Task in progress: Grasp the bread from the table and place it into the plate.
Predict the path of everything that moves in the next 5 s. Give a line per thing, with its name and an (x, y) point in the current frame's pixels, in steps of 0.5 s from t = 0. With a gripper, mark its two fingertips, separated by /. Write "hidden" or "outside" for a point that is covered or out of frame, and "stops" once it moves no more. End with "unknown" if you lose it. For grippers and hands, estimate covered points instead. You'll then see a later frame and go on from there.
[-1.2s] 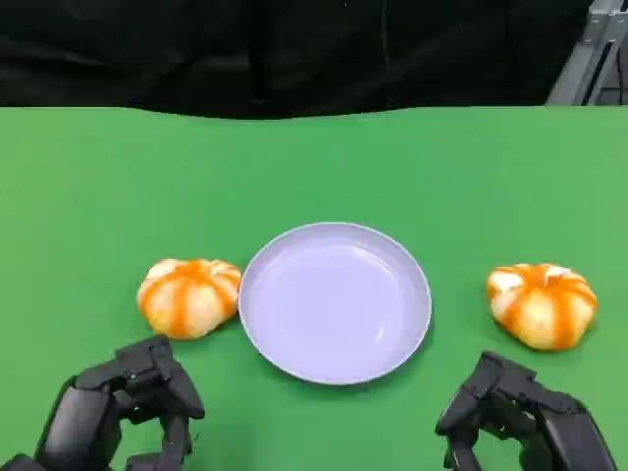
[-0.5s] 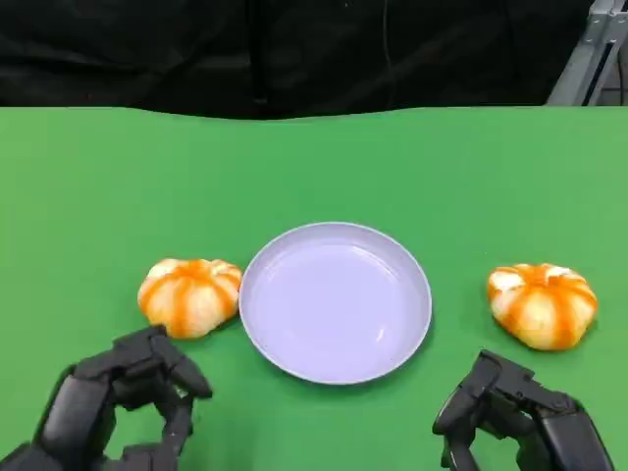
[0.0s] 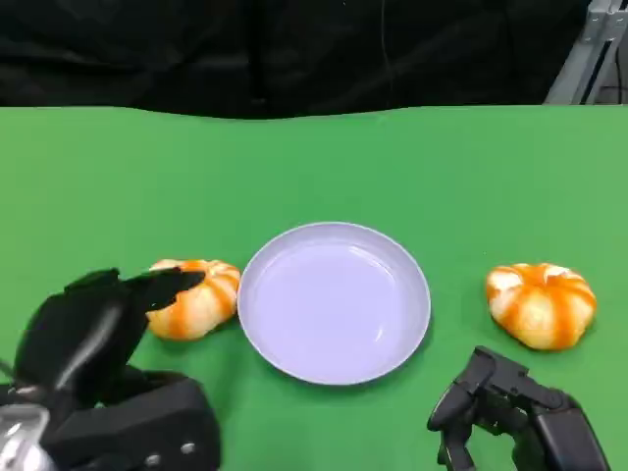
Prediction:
orange-striped bread roll: (189, 297) (189, 297) (187, 287) (196, 240) (260, 217) (321, 263) (339, 313) (337, 322) stops
left gripper: (174, 376)/(203, 276) (191, 339)/(213, 257) (186, 321)/(203, 262) (198, 283)/(207, 222) (257, 265)/(267, 199) (319, 304)/(334, 238) (321, 335)/(356, 266) (316, 326)/(347, 245) (305, 309)/(314, 209) (241, 333)/(260, 284) (184, 426)/(198, 385)

